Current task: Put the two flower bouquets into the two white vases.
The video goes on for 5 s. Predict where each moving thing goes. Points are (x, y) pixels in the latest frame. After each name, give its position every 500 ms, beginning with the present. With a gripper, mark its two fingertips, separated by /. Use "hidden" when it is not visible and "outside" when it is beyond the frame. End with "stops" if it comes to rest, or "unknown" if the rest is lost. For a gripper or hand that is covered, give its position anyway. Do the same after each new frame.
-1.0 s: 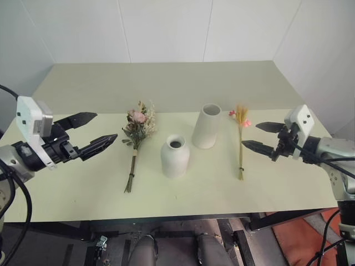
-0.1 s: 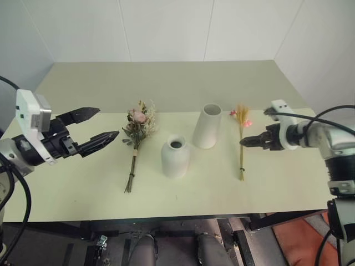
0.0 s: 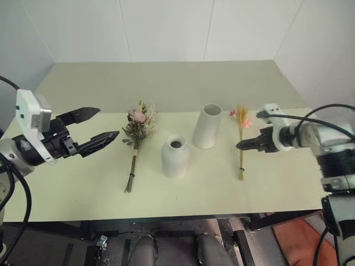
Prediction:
yellow wheat bouquet with pink flowers: (241, 139) (239, 139) (244, 123) (254, 53) (229, 25) (219, 50) (213, 78) (214, 78) (213, 78) (215, 78) (218, 79)
dried bouquet with pink rose: (137, 141) (135, 142) (133, 142) (133, 142) (133, 142) (133, 142) (133, 142) (134, 142) (131, 142) (110, 121) (115, 37)
left gripper: (100, 110)/(119, 131) (101, 113)/(121, 134) (103, 111)/(122, 133) (107, 100)/(122, 122) (112, 94)/(122, 117) (109, 98)/(119, 121) (105, 100)/(117, 123) (108, 139)/(127, 147) (125, 157)/(130, 161) (101, 138)/(105, 141) (120, 68)/(124, 71)
right gripper: (240, 142)/(235, 146) (235, 145)/(232, 150) (242, 129)/(243, 134) (247, 74)/(247, 78) (224, 34)/(220, 35) (215, 57)/(211, 58) (214, 93)/(201, 97) (239, 91)/(230, 109) (242, 100)/(240, 122) (248, 112)/(250, 136) (255, 126)/(257, 149)

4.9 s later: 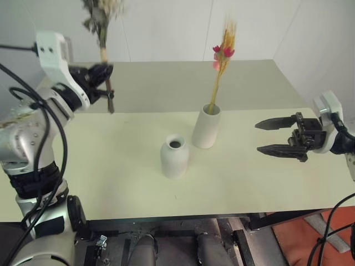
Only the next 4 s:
dried bouquet with pink rose: (103, 36) (165, 43) (184, 50) (193, 61) (193, 86) (191, 101) stops
left gripper: (109, 65)/(113, 67) (165, 81)/(170, 85) (183, 90)/(187, 94) (189, 101)/(192, 104) (178, 106)/(188, 115) (156, 110)/(169, 130) (104, 122)/(117, 145) (85, 128)/(97, 153) (86, 127)/(97, 153)
right gripper: (255, 126)/(257, 149) (255, 126)/(257, 149) (256, 128)/(259, 152) (257, 130)/(260, 154) (257, 130)/(260, 155) (257, 130)/(259, 155) (256, 131)/(257, 154) (255, 131)/(253, 152) (254, 132)/(250, 154)

